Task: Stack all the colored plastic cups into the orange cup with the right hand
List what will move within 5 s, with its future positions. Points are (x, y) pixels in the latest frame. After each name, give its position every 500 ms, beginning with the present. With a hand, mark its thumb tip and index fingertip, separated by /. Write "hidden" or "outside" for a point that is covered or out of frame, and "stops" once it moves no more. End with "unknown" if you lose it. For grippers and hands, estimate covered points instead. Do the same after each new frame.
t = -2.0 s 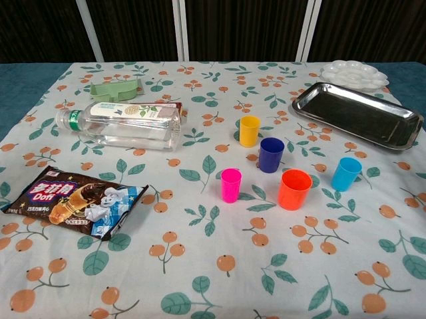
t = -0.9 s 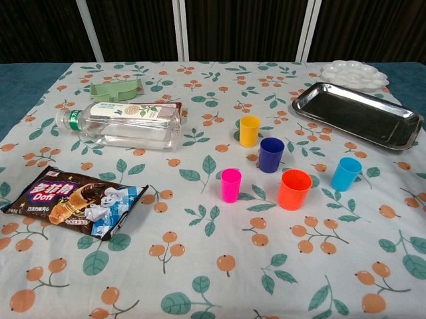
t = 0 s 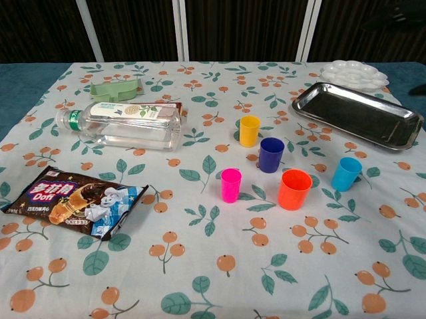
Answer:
five-fingered robot hand: (409, 93)/(363, 28) (309, 100)/(282, 70) (295, 130)/(273, 104) (289, 146)/(269, 120) (286, 156)/(267, 131) (280, 158)/(263, 135) (275, 157)/(260, 137) (273, 158)/(260, 139) (271, 156)/(262, 140) (275, 157)/(266, 140) (273, 156)/(266, 138)

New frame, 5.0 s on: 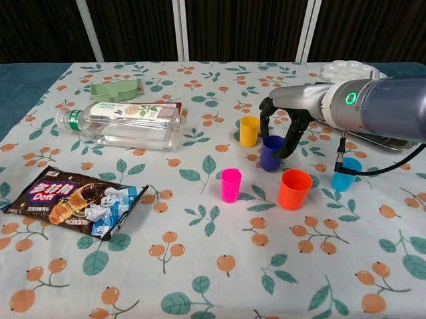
dark blue plastic cup: (272, 153) (286, 132) (319, 150) (315, 158) (304, 161) (301, 167) (297, 178) (294, 188) stops
five-fingered robot hand: (273, 156)/(266, 138) (288, 134)/(277, 118) (325, 156)/(306, 136) (320, 165)/(302, 144) (308, 167)/(292, 148) (305, 173)/(290, 153) (305, 176)/(280, 140) (304, 149)/(271, 97) (288, 115)/(267, 76) (267, 127)/(254, 101) (257, 132)/(249, 112)

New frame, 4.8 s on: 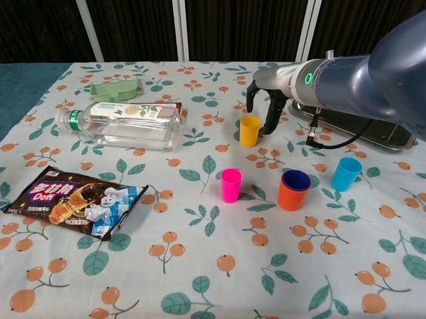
yellow plastic cup: (250, 131) (250, 131) (250, 131) (249, 128) (259, 118) (284, 125) (308, 138) (309, 153) (303, 159) (302, 165) (300, 177)
five-fingered robot hand: (259, 132)/(250, 111) (254, 132)/(247, 114) (250, 131)/(245, 116) (249, 127)/(246, 112) (261, 116)/(255, 101) (290, 124)/(279, 107) (316, 138)/(300, 119) (318, 155)/(302, 134) (311, 161)/(296, 141) (310, 167)/(296, 148) (315, 170)/(291, 135)

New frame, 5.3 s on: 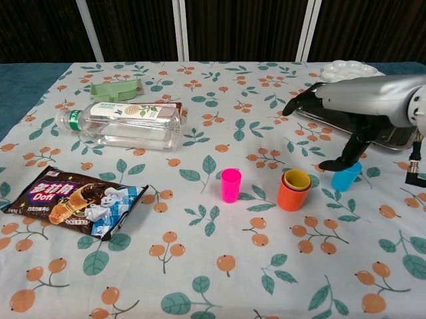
light blue plastic cup: (346, 174) (346, 174) (346, 174) (346, 174) (346, 175) (346, 167) (332, 150) (310, 146) (310, 156) (311, 164) (307, 170)
five-fingered robot hand: (320, 166)/(284, 114) (351, 154)/(326, 115) (362, 175)/(344, 151) (359, 177)/(346, 157) (355, 177)/(345, 158) (354, 168)/(345, 150) (343, 149)/(332, 130) (322, 144)/(309, 124) (322, 155)/(309, 135) (322, 164)/(310, 144) (319, 165)/(303, 142)

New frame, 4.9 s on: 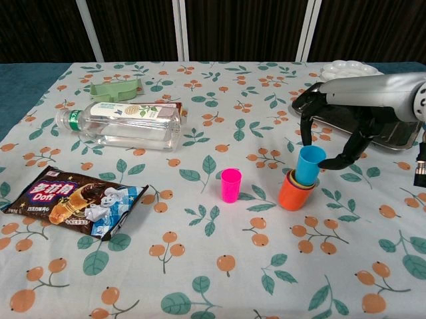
light blue plastic cup: (310, 165) (296, 186) stops
pink plastic cup: (231, 185) (231, 185) (231, 185) (231, 185) (231, 185) (231, 185) (231, 186) (231, 186) (232, 183) (254, 162) (284, 150)
five-fingered robot hand: (319, 165)/(307, 146) (319, 168)/(287, 127) (280, 164)/(254, 130) (257, 175)/(241, 148) (248, 184)/(236, 160) (242, 186)/(232, 165) (238, 188)/(230, 167) (235, 189)/(228, 170) (235, 186)/(229, 167) (258, 163)/(252, 144) (290, 150)/(282, 131)

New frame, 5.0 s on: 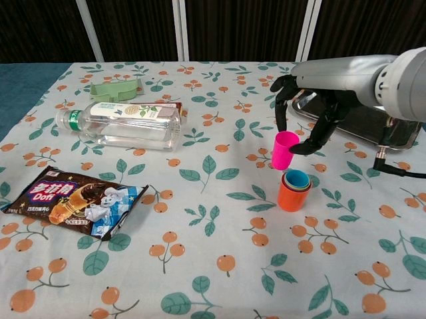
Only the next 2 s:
pink plastic cup: (284, 150) (302, 163) (302, 173) (297, 183) (296, 185)
five-fingered robot hand: (290, 150)/(282, 131) (310, 163)/(300, 144) (309, 174)/(300, 155) (317, 175)/(290, 129) outside

